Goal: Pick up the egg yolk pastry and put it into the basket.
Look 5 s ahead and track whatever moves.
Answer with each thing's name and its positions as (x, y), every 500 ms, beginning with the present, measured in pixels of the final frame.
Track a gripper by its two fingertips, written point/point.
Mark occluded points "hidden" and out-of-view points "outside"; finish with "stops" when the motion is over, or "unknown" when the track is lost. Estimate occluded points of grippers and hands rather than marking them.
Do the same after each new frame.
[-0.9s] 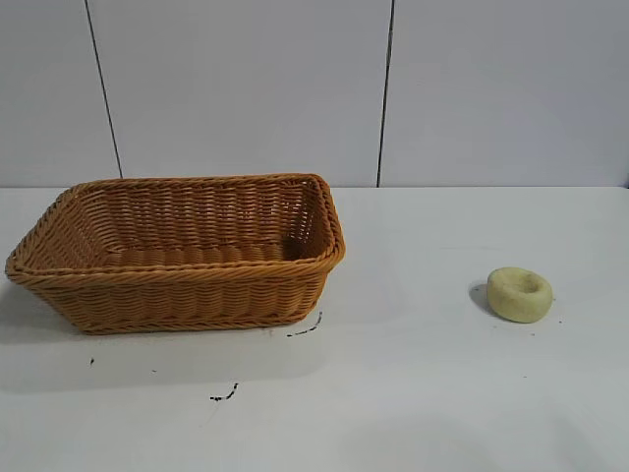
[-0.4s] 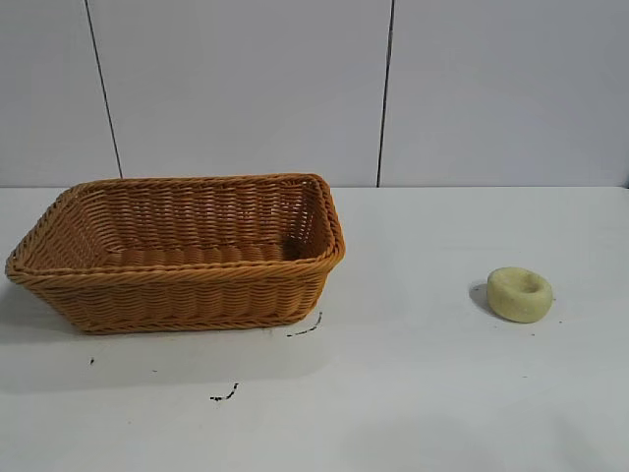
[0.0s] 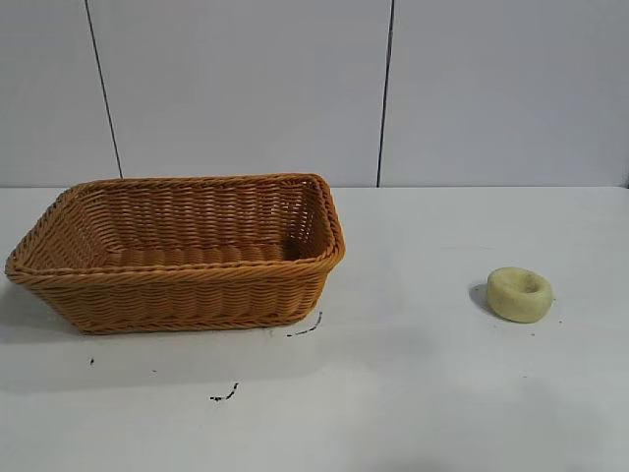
pale yellow egg yolk pastry: (519, 294) (519, 294) (519, 294) (519, 294) (519, 294) (523, 291) (522, 172) (398, 93) (232, 159) (209, 245) (207, 256)
robot's right gripper: outside outside (564, 205)/(620, 207) (501, 248)/(550, 247) (486, 291)/(532, 289) (501, 294)/(514, 294) (503, 173)/(512, 173) (379, 95)/(387, 95) (204, 160)/(213, 158) (180, 243)/(208, 234) (161, 161)/(213, 149)

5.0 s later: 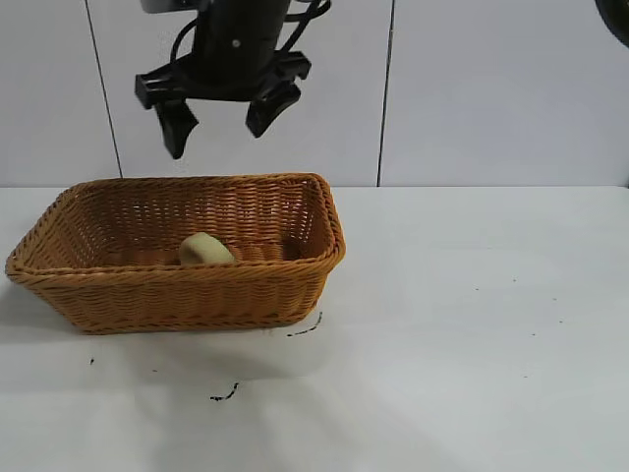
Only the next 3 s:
robot's right gripper: (167, 154)/(220, 143) (397, 127)/(440, 121) (502, 115)/(549, 114) (592, 85)/outside outside outside outside

